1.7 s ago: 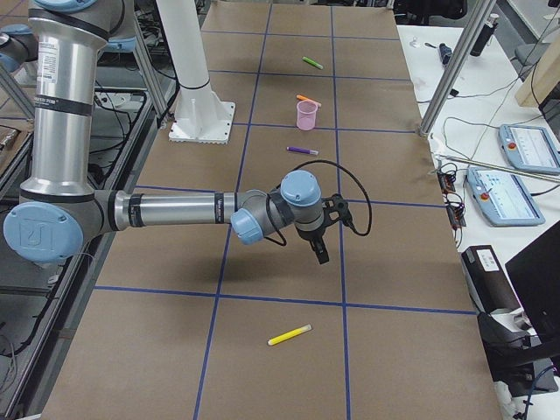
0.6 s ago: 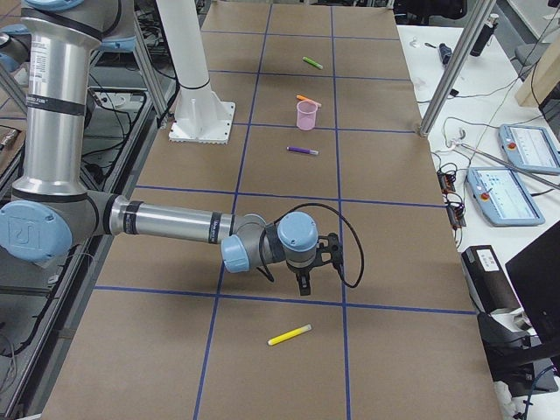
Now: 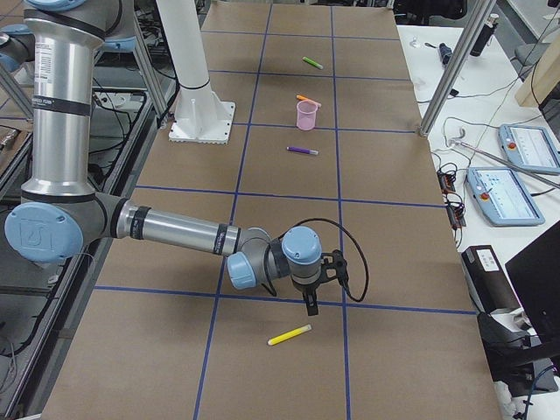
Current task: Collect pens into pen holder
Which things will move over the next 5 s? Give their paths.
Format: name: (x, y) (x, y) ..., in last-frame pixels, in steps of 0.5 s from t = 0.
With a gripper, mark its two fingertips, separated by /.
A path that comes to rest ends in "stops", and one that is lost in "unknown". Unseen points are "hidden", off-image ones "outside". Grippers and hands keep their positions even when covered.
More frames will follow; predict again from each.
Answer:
yellow pen: (290, 335) (290, 335) (290, 335) (290, 335) (290, 335) (299, 317) (320, 279) (331, 231) (331, 172) (327, 138) (320, 128)
robot's left gripper: outside/(302, 4) outside/(302, 5) outside/(302, 5) outside/(302, 5) outside/(302, 5) outside/(302, 5) outside/(301, 5) (305, 8)/(300, 11) (305, 13)/(301, 16) stops
robot's right gripper: (306, 281)/(312, 310) (305, 304)/(316, 332) (298, 314)/(308, 339) (294, 317)/(303, 341) (294, 321)/(301, 339) (299, 324)/(301, 329) (326, 286)/(327, 291) (344, 210)/(345, 214) (339, 129)/(339, 133) (321, 93)/(321, 97) (318, 92)/(318, 95)

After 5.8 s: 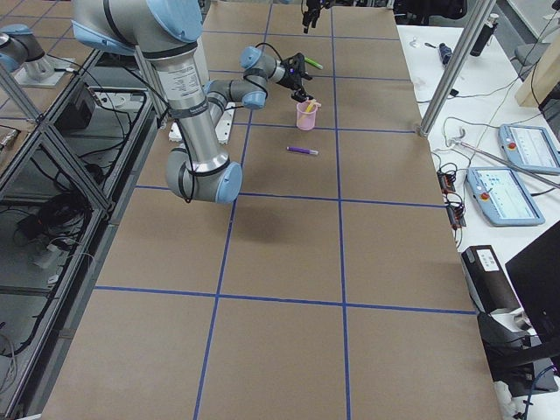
green pen: (312, 63) (312, 63) (312, 63) (312, 63) (313, 63) (314, 64) (316, 64) (315, 75) (312, 90) hidden hidden
robot's left gripper: (312, 28)/(305, 32) (318, 41)/(308, 48) (318, 55)/(308, 61) (318, 60)/(308, 64) (318, 62)/(310, 66) (316, 64)/(312, 66) (316, 66)/(315, 67) (323, 70)/(321, 71) (312, 91)/(310, 92) (312, 103)/(310, 105) (320, 96)/(312, 103)
robot's right gripper: (312, 81)/(313, 99) (312, 96)/(312, 115) (316, 117)/(315, 138) (315, 134)/(315, 157) (316, 137)/(315, 160) (316, 137)/(316, 160) (317, 136)/(317, 160) (322, 144)/(320, 167) stops

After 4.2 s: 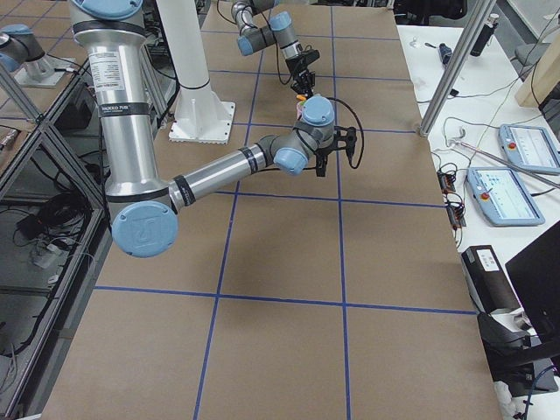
purple pen: hidden hidden hidden (303, 150) (303, 150) (303, 150) (303, 150) (303, 150) (303, 150) (310, 139) (316, 129)
robot's left gripper: (312, 99)/(309, 101) (314, 103)/(311, 105) (322, 88)/(313, 96) (323, 72)/(314, 79) (321, 67)/(313, 73) stops
robot's right gripper: (325, 149)/(323, 173) (325, 148)/(323, 172) (317, 144)/(316, 166) (312, 135)/(307, 154) (313, 133)/(306, 148) (312, 138)/(306, 151) (309, 143)/(304, 154) (308, 147)/(303, 155) (307, 149)/(303, 156) (306, 150)/(304, 154) (319, 131)/(318, 133)

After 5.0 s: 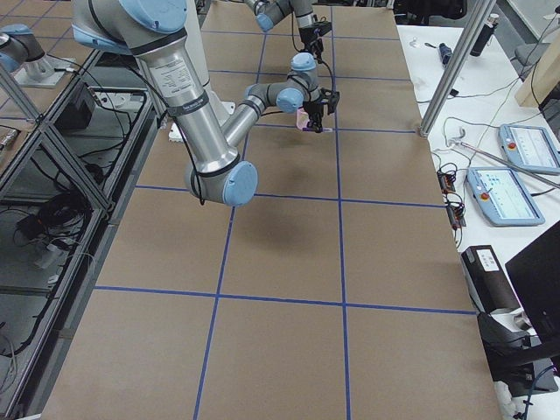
purple pen: (317, 129) (314, 124) (311, 119) (308, 113) (308, 113) hidden hidden hidden hidden hidden hidden
robot's left gripper: (320, 66)/(312, 73) (320, 65)/(312, 72) (320, 64)/(312, 71) (320, 65)/(312, 72) (320, 71)/(313, 79) (321, 89)/(312, 96) (319, 93)/(310, 100) (315, 95)/(307, 102) (312, 98)/(305, 105) (312, 99)/(305, 105) (309, 102)/(308, 104)
robot's right gripper: (318, 133)/(316, 136) (326, 107)/(325, 110) (319, 98)/(318, 101) (315, 100)/(314, 105) (315, 93)/(311, 110) (316, 122)/(313, 140) (315, 132)/(313, 150) stops

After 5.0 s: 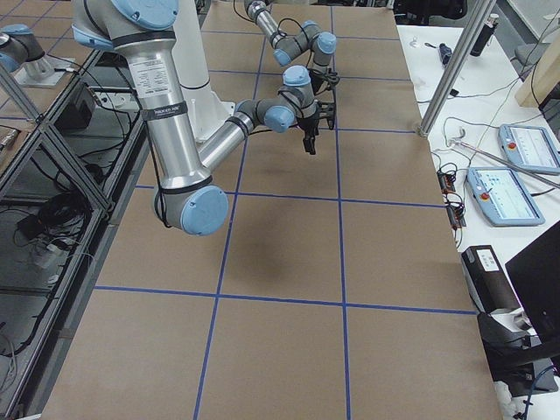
orange pen: hidden (316, 88) hidden hidden hidden hidden hidden hidden (307, 111) stops
robot's left gripper: (310, 102)/(308, 104) (311, 99)/(310, 100) (320, 84)/(319, 86) (318, 97)/(316, 99) (317, 102)/(315, 103) (319, 95)/(310, 103) (322, 73)/(315, 81) (324, 27)/(319, 36) (319, 6)/(316, 12) (313, 5)/(311, 11) (311, 5)/(309, 11)
robot's right gripper: (316, 136)/(313, 154) (316, 135)/(314, 153) (317, 134)/(314, 152) (318, 133)/(315, 151) (318, 131)/(315, 150) (318, 132)/(315, 150) (321, 148)/(319, 167) (329, 191)/(330, 215) (327, 250)/(330, 279) (330, 255)/(333, 284) (332, 250)/(336, 279)

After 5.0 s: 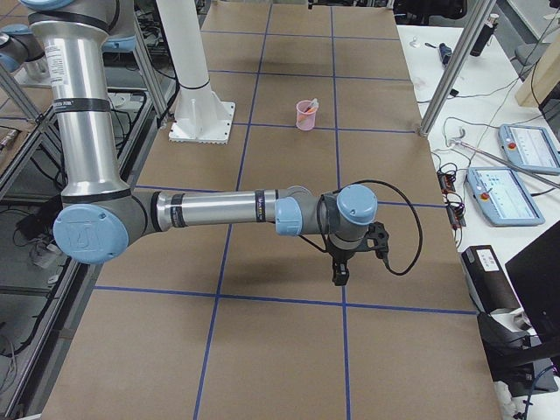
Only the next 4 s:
robot's right gripper: (333, 250)/(336, 279) (330, 251)/(334, 281) (320, 255)/(324, 285) (318, 260)/(322, 289) (315, 266)/(319, 295) (314, 268)/(317, 297) stops

